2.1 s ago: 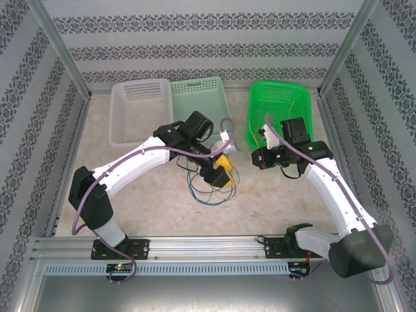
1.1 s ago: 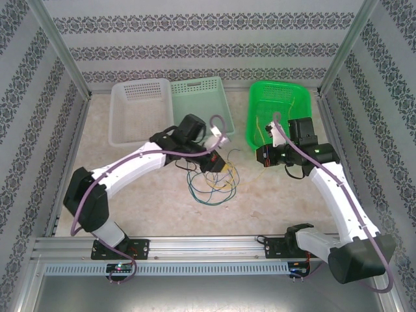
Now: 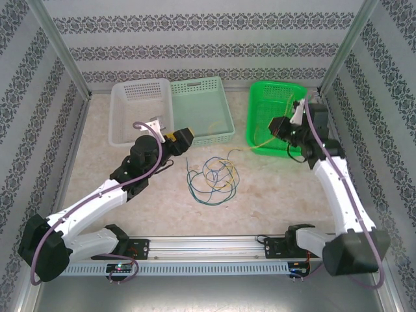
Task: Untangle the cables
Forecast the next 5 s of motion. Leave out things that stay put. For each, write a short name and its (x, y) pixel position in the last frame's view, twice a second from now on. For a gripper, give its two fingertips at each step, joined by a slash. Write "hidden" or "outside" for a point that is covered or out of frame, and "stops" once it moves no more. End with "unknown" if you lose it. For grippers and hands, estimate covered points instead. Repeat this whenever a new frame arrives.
yellow cable: (251, 140) (271, 121) (278, 131) (280, 137) stops
yellow cable: (220, 174) (220, 174) (220, 174) (220, 174) (220, 174) (220, 174) (220, 174) (220, 174) (220, 174) (226, 170) (236, 157)
robot's left gripper: (178, 133)/(191, 130) (167, 137)/(187, 133) (167, 139)/(187, 136) (167, 140)/(188, 136) (171, 142)/(193, 139) (189, 152)/(205, 154) (194, 155)/(208, 156) (192, 155)/(207, 157) (192, 155)/(207, 157) (192, 155)/(206, 157) (192, 148)/(207, 150)
robot's right gripper: (271, 124)/(271, 125) (296, 99)/(298, 100) (300, 110)/(302, 110) (294, 124)/(298, 124) (283, 115)/(300, 116) (257, 137)/(269, 140) (233, 174)/(240, 176) (232, 174)/(237, 175) (233, 177)/(235, 177) (239, 168)/(240, 168) (252, 142)/(252, 142)

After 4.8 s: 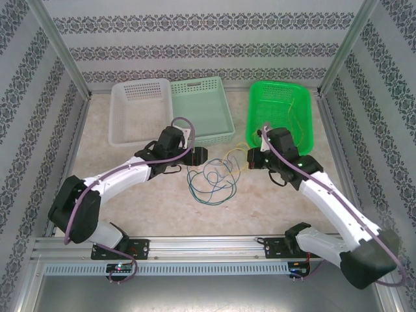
yellow cable: (234, 162) (241, 146) (257, 128) (256, 126) (252, 134) (242, 146) (232, 161) (236, 154) (240, 147) (257, 132) (273, 117)
robot's left gripper: (191, 152)/(206, 154) (200, 142)/(214, 144) (202, 142)/(217, 144) (201, 142)/(216, 145) (200, 142)/(214, 145) (200, 143)/(214, 145) (204, 146)/(217, 149) (224, 170)/(233, 179) (232, 172)/(235, 176) (219, 189)/(221, 191) (223, 179)/(225, 181)
robot's right gripper: (249, 155)/(249, 155) (252, 133)/(253, 133) (283, 105)/(284, 105) (274, 102)/(274, 102) (266, 108)/(266, 109) (259, 122)/(259, 122) (248, 144)/(248, 144) (251, 132)/(251, 132) (254, 130)/(254, 130) (282, 117)/(282, 117) (294, 99)/(295, 99)

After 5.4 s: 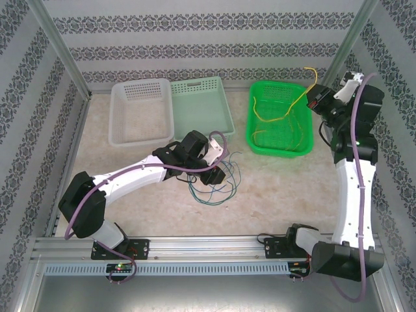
yellow cable: (286, 105) (282, 117) (278, 130) (277, 135) stops
blue cable: (220, 170) (220, 170) (220, 170) (220, 170) (220, 170) (220, 169) (219, 164) (218, 159) (218, 153) (222, 144) (225, 135)
green cable: (212, 187) (212, 187) (212, 187) (212, 187) (212, 187) (212, 187) (211, 187) (211, 186) (212, 184) (218, 176) (225, 169)
blue cable: (214, 179) (214, 179) (214, 179) (214, 179) (214, 179) (214, 179) (212, 178) (210, 178) (209, 177) (212, 173) (215, 169)
green cable: (210, 189) (210, 189) (210, 189) (210, 189) (210, 189) (210, 189) (210, 189) (210, 188) (211, 186) (218, 177) (225, 168)
robot's left gripper: (223, 175)/(225, 178) (219, 176)/(222, 179) (216, 175)/(220, 178) (214, 176)/(220, 181) (220, 173)/(227, 177) (223, 172)/(223, 172) (220, 149)/(221, 149) (223, 133)/(223, 133) (217, 129)/(217, 130) (197, 124)/(199, 126) (187, 123)/(197, 128)
robot's right gripper: (311, 88)/(311, 88) (295, 107)/(295, 107) (285, 126)/(290, 131) (276, 123)/(287, 134) (272, 134)/(283, 144) (267, 141)/(277, 150) (256, 151)/(265, 158) (235, 155)/(249, 157) (219, 157)/(231, 155) (227, 141)/(227, 141) (234, 117)/(234, 116)

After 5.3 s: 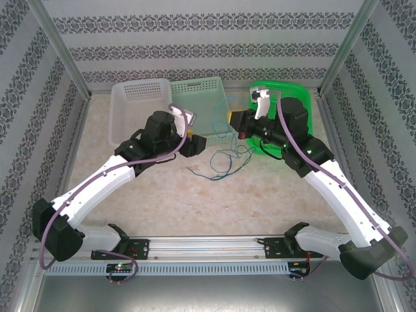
blue cable: (227, 130) (223, 112) (217, 98) (205, 90) (204, 97) (203, 104) (202, 111) stops
green cable: (229, 164) (237, 170) (237, 170) (237, 170) (237, 170) (237, 170) (237, 170) (237, 170) (237, 170) (237, 168) (238, 157)
green cable: (229, 162) (228, 159) (227, 162) (227, 162) (227, 162) (227, 162) (227, 162) (227, 162) (227, 162) (226, 161) (224, 156)
robot's left gripper: (193, 133)/(205, 140) (206, 148)/(217, 155) (202, 147)/(215, 154) (177, 146)/(194, 151) (162, 145)/(182, 148) (168, 151)/(186, 155) (183, 158)/(198, 163) (190, 159)/(204, 164) (192, 157)/(205, 162) stops
robot's right gripper: (228, 114)/(229, 114) (228, 100)/(229, 99) (229, 68)/(229, 68) (213, 63)/(214, 63) (207, 94)/(209, 94) (207, 99)/(222, 104) (217, 123)/(231, 126) (244, 158)/(257, 161) (260, 178)/(271, 180) (264, 184)/(265, 185) (272, 159)/(272, 159)

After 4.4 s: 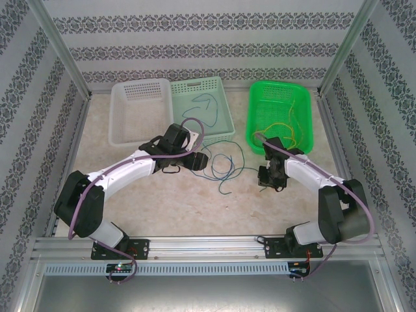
green cable: (237, 170) (238, 159) (240, 146) (237, 138) (235, 132) (233, 133) (228, 139) (225, 143) (219, 140) (190, 117) (138, 94)
green cable: (227, 162) (225, 156) (221, 154) (214, 161) (211, 162) (211, 162) (209, 163) (206, 166) (198, 174) stops
robot's left gripper: (192, 157)/(206, 162) (192, 156)/(206, 161) (200, 151)/(213, 156) (204, 144)/(217, 149) (207, 129)/(223, 134) (217, 138)/(220, 138) (200, 147)/(201, 148) (193, 148)/(194, 148) (187, 140)/(187, 140) (158, 120)/(159, 121) (120, 115)/(121, 115)
robot's right gripper: (263, 184)/(268, 185) (267, 164)/(268, 164) (275, 152)/(275, 152) (266, 147)/(267, 147) (260, 144)/(261, 144) (260, 146)/(261, 146) (261, 152)/(262, 152) (263, 155)/(263, 155) (262, 156)/(263, 156) (237, 145)/(256, 140) (232, 145)/(250, 142)

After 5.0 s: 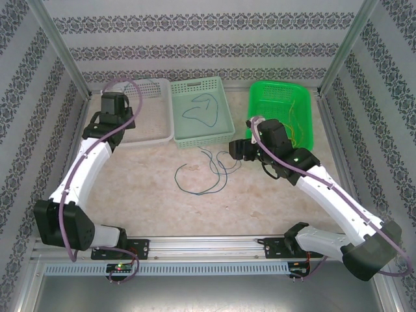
green cable: (138, 94) (138, 112) (139, 120) stops
robot's left gripper: (121, 114)/(121, 114) (128, 134)/(130, 133) (126, 136)/(144, 125) (127, 141)/(147, 132) (127, 142)/(147, 134) (133, 140)/(154, 134) (150, 135)/(173, 139) (153, 132)/(176, 139) (189, 162)/(204, 176) (208, 174)/(220, 182) (210, 180)/(222, 186)
robot's right gripper: (232, 145)/(250, 142) (231, 151)/(246, 150) (221, 170)/(232, 168) (215, 174)/(223, 171) (218, 171)/(218, 171) (219, 165)/(219, 165) (224, 164)/(224, 163) (223, 169)/(231, 167) (232, 164)/(245, 164) (241, 166)/(255, 168) (243, 165)/(258, 167)

